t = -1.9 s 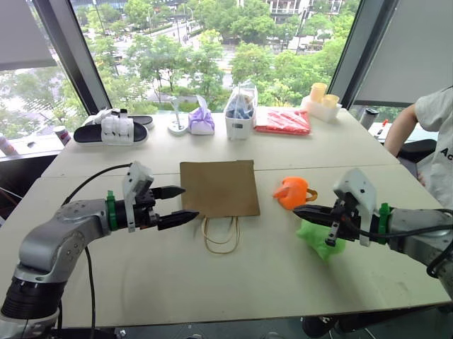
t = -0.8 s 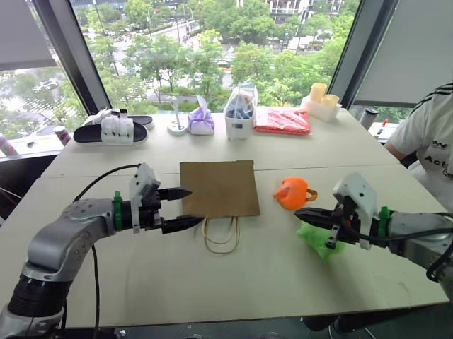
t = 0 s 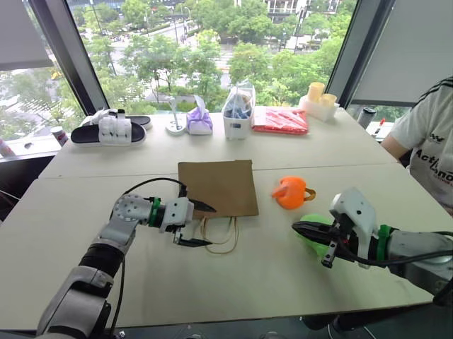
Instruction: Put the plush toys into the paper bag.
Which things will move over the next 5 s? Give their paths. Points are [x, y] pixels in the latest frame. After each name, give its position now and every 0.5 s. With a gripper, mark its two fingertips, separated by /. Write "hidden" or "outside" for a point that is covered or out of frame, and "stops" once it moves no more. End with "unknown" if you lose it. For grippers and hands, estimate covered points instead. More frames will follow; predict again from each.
green plush toy: [319, 235] [319, 235] [319, 235] [319, 235] [319, 235] [318, 233] [326, 230] [292, 218] [247, 206] [220, 199] [218, 201]
left gripper: [217, 211]/[213, 243] [231, 188]/[231, 190] [241, 174]/[241, 177] [223, 112]/[224, 115] [233, 134]/[234, 136] [237, 146]/[237, 148] [238, 148]/[238, 150] [238, 145]/[239, 147] stops
right gripper: [292, 227]/[293, 225] [274, 226]/[275, 224] [224, 206]/[226, 203] [226, 205]/[228, 202] [244, 201]/[247, 198] [284, 226]/[305, 211] [309, 235]/[325, 223] [278, 224]/[292, 215] [234, 211]/[248, 202] [205, 202]/[216, 192] [227, 202]/[243, 185]

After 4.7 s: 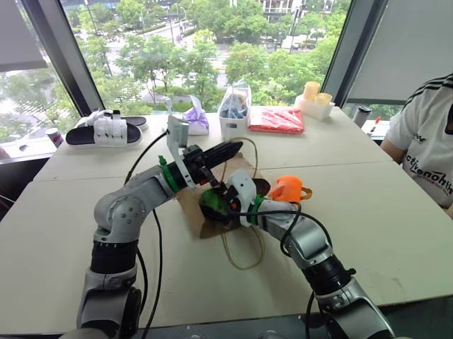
brown paper bag: [221, 194] [222, 195] [223, 195] [225, 195] [225, 195] [224, 195] [226, 195] [226, 196] [226, 196] [226, 196] [231, 185]
green plush toy: [214, 202] [220, 200] [224, 198] [224, 198] [224, 198] [226, 199] [230, 200] [229, 202] [229, 202] [229, 202] [235, 194]
orange plush toy: [288, 192] [287, 192] [286, 191] [297, 186] [292, 187] [251, 194] [243, 187] [242, 190] [242, 190] [242, 190] [236, 177]
left gripper: [243, 142]/[243, 144] [238, 142]/[239, 144] [234, 142]/[235, 144] [233, 141]/[233, 143] [235, 141]/[235, 143] [240, 143]/[241, 145] [243, 146]/[244, 148] [239, 145]/[239, 147] [239, 145]/[239, 147] [239, 145]/[239, 148] [229, 123]/[230, 126]
right gripper: [199, 206]/[214, 184] [245, 200]/[261, 185] [280, 195]/[296, 184] [284, 188]/[298, 180] [282, 191]/[295, 182] [242, 198]/[256, 188] [233, 188]/[249, 176] [260, 196]/[282, 177] [266, 209]/[279, 198] [272, 223]/[277, 220] [280, 170]/[282, 168]

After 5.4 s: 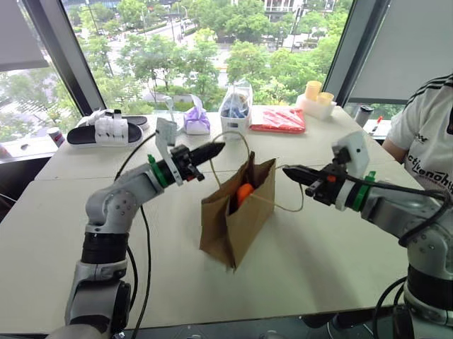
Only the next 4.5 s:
brown paper bag: [237, 211] [237, 213] [235, 212] [233, 210] [231, 209] [233, 210] [234, 210] [241, 210] [250, 203] [258, 196]
left gripper: [224, 143]/[225, 145] [212, 160]/[222, 165] [205, 177]/[214, 187] [198, 193]/[207, 209] [195, 209]/[202, 230] [215, 210]/[226, 232] [221, 209]/[234, 226] [226, 211]/[230, 216] [228, 195]/[231, 209] [231, 180]/[232, 203]
right gripper: [282, 169]/[284, 167] [272, 178]/[287, 165] [274, 189]/[290, 177] [277, 199]/[293, 189] [268, 208]/[275, 203] [247, 207]/[249, 205] [244, 210]/[247, 208] [258, 211]/[260, 209] [290, 212]/[292, 210] [321, 213]/[323, 211]

